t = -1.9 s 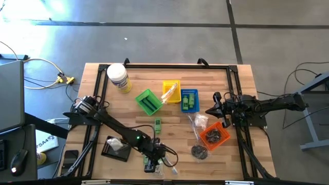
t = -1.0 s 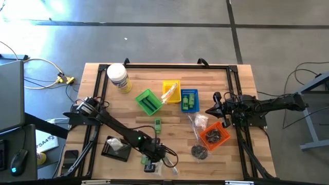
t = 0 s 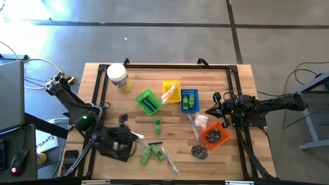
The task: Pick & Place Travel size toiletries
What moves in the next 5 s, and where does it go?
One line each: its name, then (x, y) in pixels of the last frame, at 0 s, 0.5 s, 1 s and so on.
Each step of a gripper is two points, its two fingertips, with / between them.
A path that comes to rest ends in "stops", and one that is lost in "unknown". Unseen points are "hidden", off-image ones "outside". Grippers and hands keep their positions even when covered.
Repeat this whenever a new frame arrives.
clear bag of white cotton: (140, 140) (129, 128) (122, 122) (118, 123) (122, 134) (121, 145) (121, 147) hidden hidden (119, 148) (119, 148)
robot's left gripper: (139, 137)/(139, 137) (125, 128)/(125, 128) (115, 118)/(115, 118) (114, 116)/(114, 116) (122, 127)/(122, 127) (123, 141)/(123, 141) (122, 143)/(122, 143) (121, 146)/(121, 146) (121, 145)/(121, 150) (145, 132)/(144, 133) (143, 109)/(143, 109)

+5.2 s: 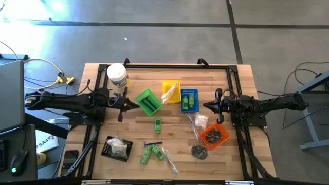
clear bag of dark hair ties: (199, 152) (199, 152) (199, 152) (199, 152) (199, 152) (199, 152) (199, 152) (199, 152) (199, 152) (198, 153) (193, 156)
robot's left gripper: (140, 107)/(140, 107) (138, 105)/(138, 105) (137, 106)/(137, 106) (137, 105)/(137, 105) (138, 103)/(138, 103) stops
robot's right gripper: (203, 105)/(203, 105) (203, 106)/(203, 105) (202, 107)/(202, 107) (201, 107)/(201, 107) (203, 109)/(203, 109) (197, 121)/(197, 121) (195, 146)/(195, 146) (197, 163)/(197, 156) (198, 166)/(198, 159) (197, 163)/(198, 157) (196, 161)/(196, 160)

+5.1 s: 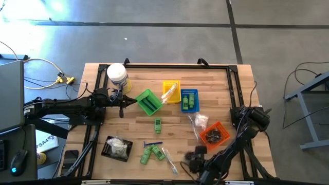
clear bag of dark hair ties: (192, 157) (174, 165) (169, 158) (193, 133) (201, 121) (206, 112) (207, 113) (210, 126) (213, 133) hidden hidden
robot's right gripper: (193, 164)/(193, 164) (180, 166)/(180, 166) (178, 157)/(178, 157) (204, 133)/(204, 132) (213, 118)/(213, 118) (218, 116)/(218, 116) (213, 115)/(213, 115) (218, 126)/(218, 126) (219, 132)/(219, 132) (217, 134)/(217, 134) (215, 140)/(215, 136)

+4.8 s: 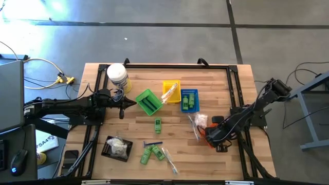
robot's left gripper: (137, 103)/(137, 103) (137, 103)/(137, 103) (137, 103)/(137, 103) (137, 102)/(137, 102) (137, 104)/(137, 104) (137, 105)/(137, 105) (137, 105)/(137, 105) (139, 102)/(139, 102) (152, 110)/(150, 115) (164, 118)/(159, 123) (163, 122)/(157, 125)
robot's right gripper: (215, 138)/(214, 136) (216, 141)/(215, 135) (205, 135)/(204, 134) (210, 123)/(210, 123) (215, 110)/(215, 110) (211, 112)/(211, 112) (211, 112)/(211, 112) (210, 113)/(210, 113) (211, 113)/(211, 113) (211, 115)/(211, 115) (212, 118)/(212, 118)

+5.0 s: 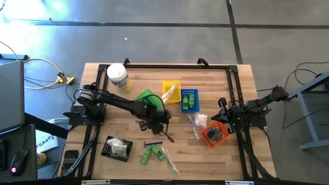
small green bottle: hidden hidden hidden hidden hidden (187, 95) (188, 94) (190, 94) (189, 101) stops
robot's left gripper: (163, 122)/(157, 125) (161, 124)/(155, 125) (161, 124)/(156, 125) (163, 126)/(159, 128) (172, 123)/(170, 127) (185, 99)/(186, 102) (192, 91)/(194, 94) (190, 95)/(192, 97) (189, 102)/(192, 104) stops

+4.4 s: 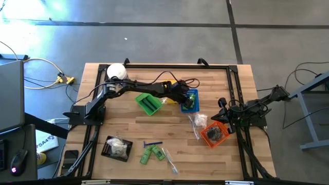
robot's left gripper: (189, 102)/(192, 104) (188, 102)/(191, 105) (190, 99)/(193, 103) (178, 97)/(177, 100) (153, 91)/(153, 91) (130, 98)/(130, 98) (129, 104)/(129, 104) (132, 106)/(132, 106) stops
robot's right gripper: (212, 118)/(212, 118) (212, 118)/(212, 118) (212, 118)/(212, 118) (212, 118)/(212, 118) (212, 118)/(212, 118) (211, 118)/(211, 118) (211, 118)/(211, 118) (211, 119)/(211, 119) (212, 117)/(212, 117) (206, 115)/(206, 115) (190, 116)/(190, 116)

